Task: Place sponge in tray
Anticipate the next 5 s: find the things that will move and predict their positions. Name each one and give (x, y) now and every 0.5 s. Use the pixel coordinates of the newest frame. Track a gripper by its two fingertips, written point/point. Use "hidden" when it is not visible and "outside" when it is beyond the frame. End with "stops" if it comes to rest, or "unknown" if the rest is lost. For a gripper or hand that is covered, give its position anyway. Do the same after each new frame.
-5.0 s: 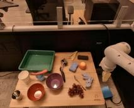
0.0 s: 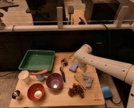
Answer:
robot gripper: (83, 72)/(85, 72) (82, 73)/(84, 72) (80, 73)/(82, 73) (79, 74)/(81, 74) (78, 74)/(80, 74) (76, 75)/(79, 75) (76, 75)/(78, 75) (70, 70)/(79, 73) (70, 69)/(78, 71) (70, 67)/(77, 69) (70, 66)/(77, 67)

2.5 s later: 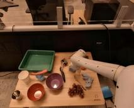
blue sponge: (74, 67) (74, 67) (74, 67) (74, 67) (74, 66) (73, 66) (72, 65) (71, 65) (70, 64) (69, 63) (67, 62)
robot gripper: (76, 75)/(79, 75) (76, 75)/(78, 75) (70, 70)/(79, 73) (70, 69)/(78, 71) (70, 67)/(77, 69) (70, 66)/(77, 67) (69, 65)/(75, 67) (67, 64)/(74, 66) (66, 63)/(73, 65) (65, 63)/(72, 64) (64, 62)/(71, 64)

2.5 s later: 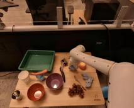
blue sponge: (73, 66) (72, 65) (71, 65) (70, 64) (69, 63) (67, 62) (66, 61) (65, 60) (64, 60) (59, 63) (48, 71)
robot gripper: (70, 66)/(77, 67) (69, 65)/(75, 67) (67, 64)/(74, 66) (66, 63)/(73, 65) (65, 63)/(72, 64) (64, 62)/(71, 64) (63, 61)/(69, 63) (61, 60)/(68, 62) (60, 60)/(67, 61) (55, 63)/(62, 64) (44, 73)/(50, 73)

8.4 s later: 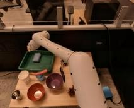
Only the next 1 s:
robot gripper: (28, 50)/(36, 51) (28, 50)/(33, 51) (28, 50)/(33, 51)

